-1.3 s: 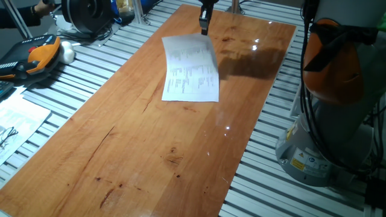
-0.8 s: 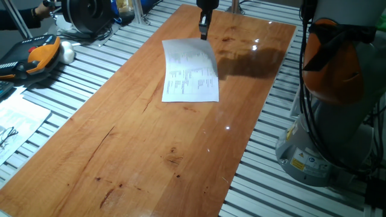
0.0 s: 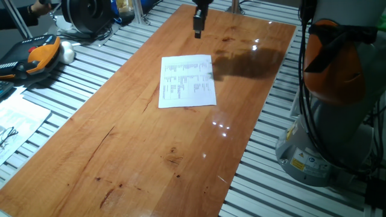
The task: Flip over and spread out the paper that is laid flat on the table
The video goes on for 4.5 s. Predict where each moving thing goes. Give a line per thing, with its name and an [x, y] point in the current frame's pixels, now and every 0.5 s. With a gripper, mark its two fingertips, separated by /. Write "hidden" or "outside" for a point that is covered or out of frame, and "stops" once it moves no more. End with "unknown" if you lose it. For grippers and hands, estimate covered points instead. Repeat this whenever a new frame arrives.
gripper: [197, 37]/[200, 30] [188, 32]/[190, 29] [179, 24]/[179, 24] [172, 16]/[172, 16] [171, 13]/[171, 13] [167, 13]/[167, 13] stops

